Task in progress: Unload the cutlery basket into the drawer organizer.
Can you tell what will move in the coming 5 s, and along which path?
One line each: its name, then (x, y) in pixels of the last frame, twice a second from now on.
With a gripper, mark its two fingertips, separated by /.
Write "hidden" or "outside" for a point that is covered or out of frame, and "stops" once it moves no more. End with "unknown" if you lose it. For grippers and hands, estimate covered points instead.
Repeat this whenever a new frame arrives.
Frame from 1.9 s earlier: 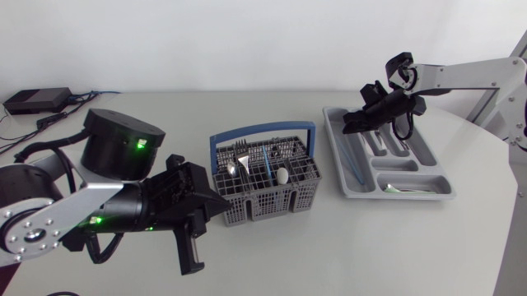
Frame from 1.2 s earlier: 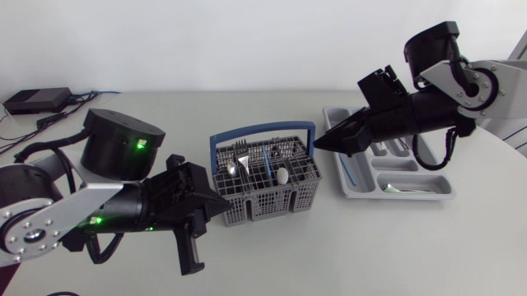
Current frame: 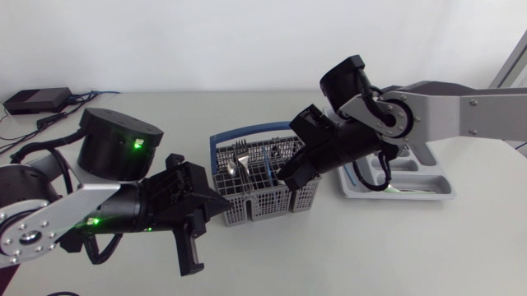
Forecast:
white spoon: (282, 184) (323, 179) (363, 173) (404, 168) (407, 174) (409, 180) (411, 187) stops
blue chopstick: (269, 172) (269, 172) (269, 172) (269, 172) (269, 172) (269, 172) (269, 172) (269, 172) (269, 172) (273, 174) (272, 158)
robot's right gripper: (277, 179)/(279, 177) (279, 167)/(279, 167) (316, 128)/(316, 128) (402, 156)/(402, 156) (406, 171)/(406, 171) (386, 172)/(403, 165) (306, 177)/(318, 164) (272, 173)/(281, 163) (261, 173)/(267, 166) (265, 167)/(265, 167) (264, 144)/(264, 144)

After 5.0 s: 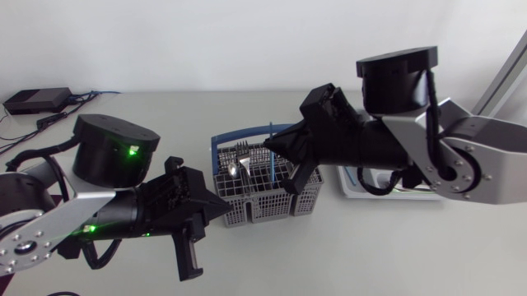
blue chopstick: (272, 158) (333, 120) (345, 141) (357, 161) stops
robot's left gripper: (231, 216)/(232, 222) (231, 216)/(232, 221) (231, 216)/(232, 221) (231, 216)/(232, 222) (231, 180)/(233, 183) (223, 175)/(228, 177) (222, 175)/(231, 178) (228, 179)/(238, 183) (239, 170)/(245, 173) (240, 173)/(243, 174) (238, 167)/(241, 169)
robot's right gripper: (264, 144)/(264, 144) (331, 104)/(332, 104) (361, 127)/(361, 127) (347, 142)/(347, 142) (341, 143)/(358, 141) (348, 153)/(368, 151) (351, 157)/(370, 154) (351, 160)/(370, 157) (350, 165)/(368, 161) (349, 169)/(367, 165) (345, 170)/(363, 165)

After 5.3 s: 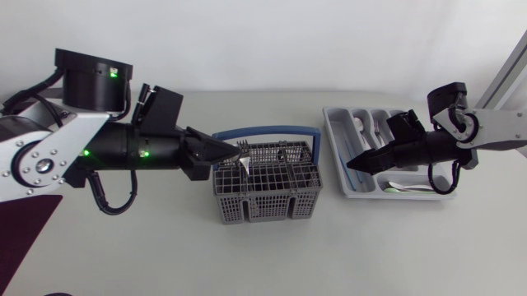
small metal spoon: (234, 166) (229, 150) (273, 177) (282, 181) (291, 186) (300, 190) (355, 182) (402, 176) (414, 178) (414, 185) (413, 187)
robot's left gripper: (238, 158)/(241, 159) (230, 154)/(232, 157) (277, 182)/(279, 186) (300, 195)/(302, 200) (303, 199)/(305, 203) (298, 181)/(307, 195) (229, 120)/(251, 143) (219, 126)/(241, 155) (217, 136)/(237, 168) (226, 146)/(245, 181) (227, 146)/(246, 182)
robot's right gripper: (345, 167)/(364, 161) (347, 158)/(359, 140) (314, 218)/(316, 173) (296, 216)/(296, 185) (292, 210)/(292, 201) (295, 207)/(295, 207) (352, 191)/(352, 191) (401, 183)/(401, 183) (406, 181)/(406, 181) (402, 189)/(407, 173) (402, 183)/(418, 153)

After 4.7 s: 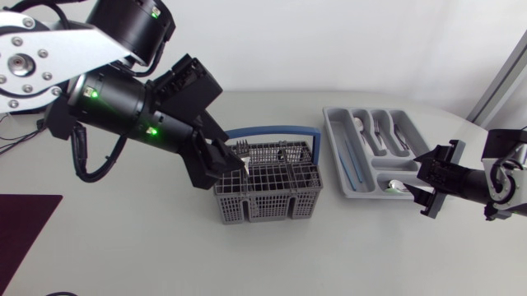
robot's left gripper: (227, 146)/(246, 181) (228, 146)/(247, 183) (230, 152)/(245, 189) (234, 153)/(246, 191) (235, 145)/(246, 182) (244, 148)/(252, 176) (249, 156)/(251, 163) (247, 145)/(248, 150) (244, 144)/(246, 149) (243, 142)/(246, 147) (239, 143)/(242, 149)
robot's right gripper: (403, 187)/(414, 162) (390, 190)/(407, 159) (366, 209)/(382, 175) (360, 219)/(374, 183) (358, 220)/(372, 182) (357, 222)/(371, 185) (357, 226)/(370, 189) (354, 230)/(367, 192) (352, 232)/(364, 194) (350, 232)/(362, 193) (348, 235)/(360, 196)

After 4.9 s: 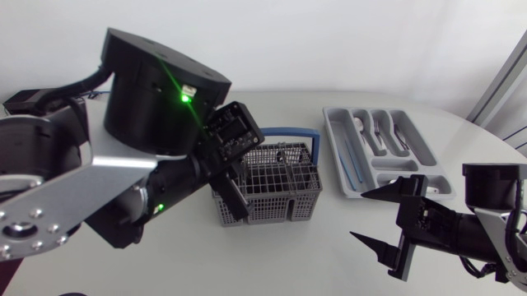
metal fork: (244, 170) hidden hidden hidden (241, 157) (241, 155) (242, 154) (242, 153) (247, 156) (249, 158) (251, 154)
gray cutlery basket with blue handle: (266, 178) (266, 174) (265, 169) (265, 166) (264, 165) (264, 165) (265, 164) (266, 163) stops
robot's left gripper: (239, 143)/(242, 149) (236, 126)/(240, 131) (235, 134)/(239, 139) (231, 133)/(234, 137) (224, 137)/(228, 142) (225, 138)/(229, 142) (223, 135)/(227, 140) (224, 137)/(228, 142) (236, 145)/(240, 149) (239, 144)/(242, 149) (241, 137)/(245, 142)
robot's right gripper: (349, 235)/(361, 196) (343, 234)/(355, 194) (336, 239)/(348, 200) (293, 227)/(306, 187) (266, 220)/(279, 183) (254, 177)/(255, 175) (251, 175)/(252, 175) (256, 162)/(256, 162) (255, 161)/(255, 161) (253, 161)/(253, 161) (255, 157)/(255, 157)

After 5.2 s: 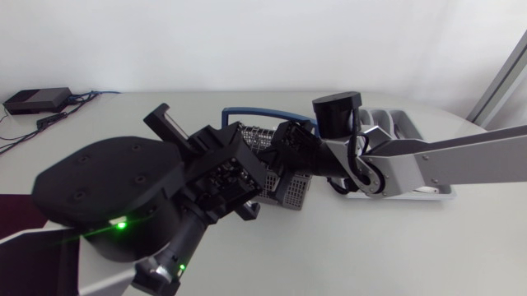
metal fork: (252, 151) (254, 150) (257, 132) (260, 136) (264, 129) (265, 132) (266, 132) (267, 136) (328, 139) (393, 131) (394, 121)
robot's left gripper: (240, 129)/(244, 134) (248, 130)/(252, 135) (247, 106)/(251, 112) (249, 110)/(253, 114) (252, 113)/(256, 116) (251, 117)/(255, 120) (252, 118)/(257, 121) (244, 113)/(264, 124) (202, 62)/(251, 82) (203, 84)/(247, 112) (195, 98)/(236, 125)
robot's right gripper: (257, 158)/(257, 158) (258, 164)/(258, 164) (268, 150)/(269, 147) (294, 144)/(308, 125) (268, 144)/(282, 125) (263, 138)/(271, 127) (264, 137)/(266, 135) (263, 139)/(264, 138) (337, 132)/(337, 131) (389, 121)/(389, 121) (391, 115)/(391, 115)

